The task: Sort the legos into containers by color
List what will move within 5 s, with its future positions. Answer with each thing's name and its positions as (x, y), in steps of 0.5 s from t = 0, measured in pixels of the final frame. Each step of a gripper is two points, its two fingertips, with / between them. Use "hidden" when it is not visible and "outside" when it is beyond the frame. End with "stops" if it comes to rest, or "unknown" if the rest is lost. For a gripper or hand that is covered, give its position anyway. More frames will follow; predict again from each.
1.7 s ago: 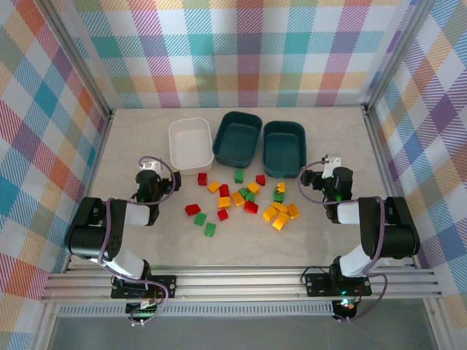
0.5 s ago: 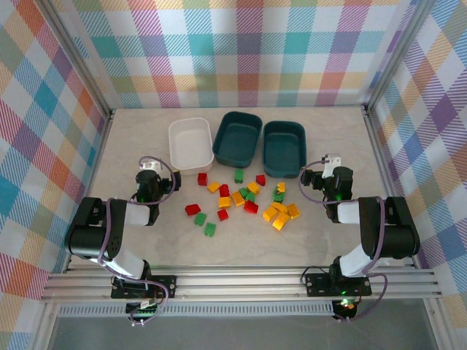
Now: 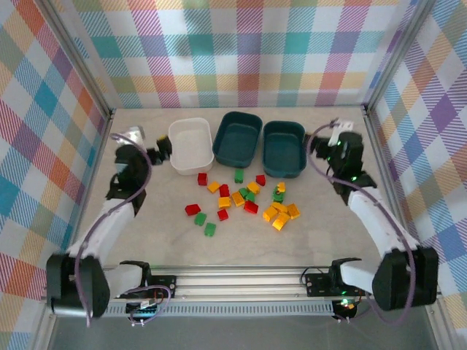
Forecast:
small yellow lego: (281, 187) hidden hidden hidden hidden hidden hidden (280, 160) hidden hidden (280, 160)
rounded green lego: (278, 195) (278, 195) (278, 195) (278, 195) (278, 195) (278, 194) (279, 194) (279, 194) hidden hidden (243, 152)
robot's left gripper: (136, 143)/(162, 138) (145, 177)/(163, 160) (200, 204)/(218, 195) (203, 202)/(222, 193) (205, 200)/(224, 191) (204, 201)/(223, 192) (200, 201)/(222, 193) (189, 196)/(211, 185) (186, 196)/(208, 183) (177, 192)/(197, 178) (182, 163)/(200, 147)
robot's right gripper: (312, 135)/(339, 137) (299, 174)/(313, 178) (280, 188)/(292, 189) (277, 187)/(285, 188) (279, 187)/(283, 187) (277, 160)/(281, 161) (274, 144)/(289, 145) (269, 187)/(290, 189) (274, 192)/(284, 193) (267, 169)/(276, 170) (237, 145)/(249, 145)

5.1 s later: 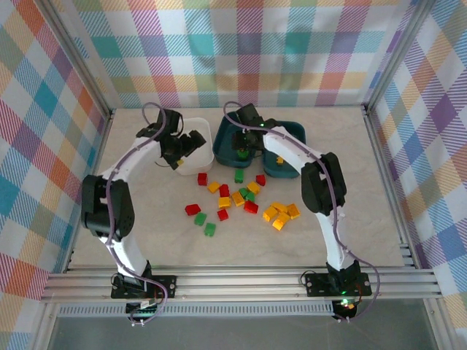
red lego: (202, 179) (202, 179) (202, 179) (202, 179) (202, 179) (202, 179) hidden hidden hidden hidden (209, 147)
robot's left gripper: (183, 161)/(201, 145) (197, 143)/(213, 130) (207, 143)/(222, 131) (220, 152)/(236, 143) (216, 149)/(234, 139) (192, 186)/(213, 181) (190, 186)/(209, 185) (198, 179)/(209, 178) (199, 170)/(207, 170) (197, 139)/(204, 137) (191, 137)/(212, 128)
robot's right gripper: (236, 144)/(251, 143) (259, 139)/(277, 142) (252, 140)/(269, 146) (249, 140)/(265, 146) (254, 140)/(271, 145) (269, 168)/(287, 171) (271, 173)/(289, 176) (272, 176)/(290, 179) (274, 178)/(292, 180) (280, 182)/(299, 185) (284, 193)/(302, 197)

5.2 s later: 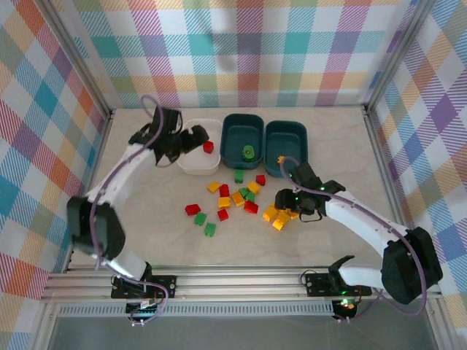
long yellow lego: (281, 221) (281, 221) (284, 222) hidden hidden (282, 151) (282, 137) stops
green lego: (200, 219) (200, 219) (200, 219) (200, 219) (200, 219) (200, 219) (200, 219) (200, 219) (198, 219) (214, 202) (223, 183)
robot's left gripper: (184, 151)/(204, 139) (181, 198)/(200, 184) (185, 195)/(204, 181) (188, 178)/(207, 165) (197, 188)/(216, 175) (199, 196)/(220, 185) (190, 205)/(209, 199) (192, 220)/(207, 219) (194, 219)/(205, 218) (205, 209)/(213, 209) (240, 150)/(246, 150)
robot's right gripper: (279, 203)/(295, 206) (272, 221)/(288, 225) (281, 224)/(292, 228) (286, 222)/(294, 223) (287, 168)/(294, 170) (279, 153)/(291, 156) (277, 157)/(291, 160) (278, 169)/(292, 172) (279, 169)/(293, 173) (280, 170)/(293, 173) (287, 173)/(302, 177)

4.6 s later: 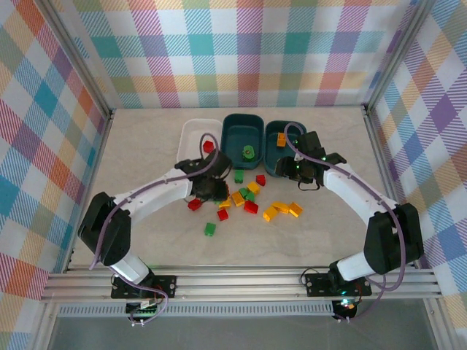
green lego: (217, 199) (225, 179) (232, 160) (233, 156) stops
red lego: (195, 204) (195, 204) (195, 204) (195, 204) (196, 203) (197, 203) (197, 200) (197, 197) hidden hidden (198, 154)
robot's left gripper: (214, 196)/(221, 196) (239, 151)/(246, 150) (223, 150)/(242, 147) (183, 208)/(201, 193) (191, 207)/(202, 192) (192, 209)/(202, 194) (195, 205)/(199, 199) (193, 176)/(197, 171) (196, 146)/(200, 142) (196, 148)/(209, 135) (181, 169)/(197, 156)
robot's right gripper: (280, 170)/(294, 173) (289, 175)/(304, 179) (290, 178)/(305, 182) (281, 176)/(295, 179) (278, 176)/(293, 179) (278, 176)/(293, 178) (279, 176)/(294, 179) (281, 177)/(296, 180) (288, 191)/(304, 195) (273, 205)/(291, 210) (262, 209)/(278, 218)

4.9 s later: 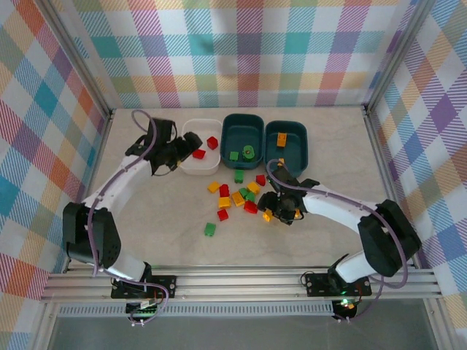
yellow lego: (270, 214) hidden hidden hidden (285, 152) (285, 151) (285, 150) hidden hidden (285, 150) (285, 150)
small red lego: (223, 214) (223, 214) (223, 214) (223, 214) (223, 214) (223, 214) (225, 213) (208, 163) (209, 148) (212, 153) (212, 154)
robot's left gripper: (182, 158)/(198, 144) (183, 182)/(198, 169) (185, 183)/(200, 171) (212, 195)/(229, 190) (214, 209)/(232, 206) (216, 215)/(232, 212) (222, 212)/(229, 211) (210, 165)/(216, 162) (203, 149)/(213, 144) (177, 153)/(197, 140) (149, 211)/(167, 193)
robot's right gripper: (262, 208)/(278, 217) (265, 211)/(275, 216) (266, 212)/(274, 215) (283, 151)/(290, 154) (281, 144)/(294, 147) (286, 147)/(300, 152) (286, 164)/(297, 169) (266, 174)/(278, 176) (268, 179)/(281, 181) (227, 202)/(245, 200) (204, 227)/(222, 224)

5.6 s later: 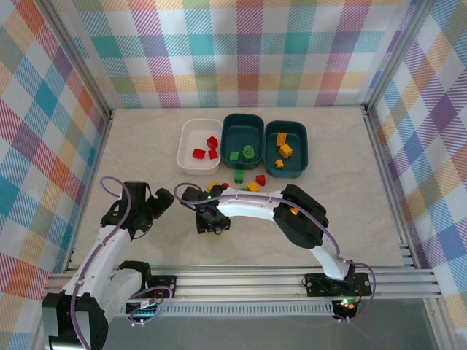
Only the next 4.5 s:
long yellow lego: hidden hidden hidden (279, 207) (279, 207) (279, 207) (279, 207) (279, 207) (277, 210) (271, 215)
robot's left gripper: (151, 217)/(169, 199) (153, 221)/(170, 203) (154, 224)/(171, 206) (168, 220)/(184, 204) (192, 201)/(210, 190) (214, 197)/(234, 193) (210, 200)/(230, 196) stops
robot's right gripper: (205, 228)/(219, 226) (206, 224)/(220, 221) (213, 217)/(220, 216) (231, 152)/(238, 153) (239, 142)/(251, 143) (253, 141)/(269, 142) (281, 193)/(299, 196) (269, 200)/(289, 200) (263, 210)/(280, 209) (263, 217)/(275, 214)

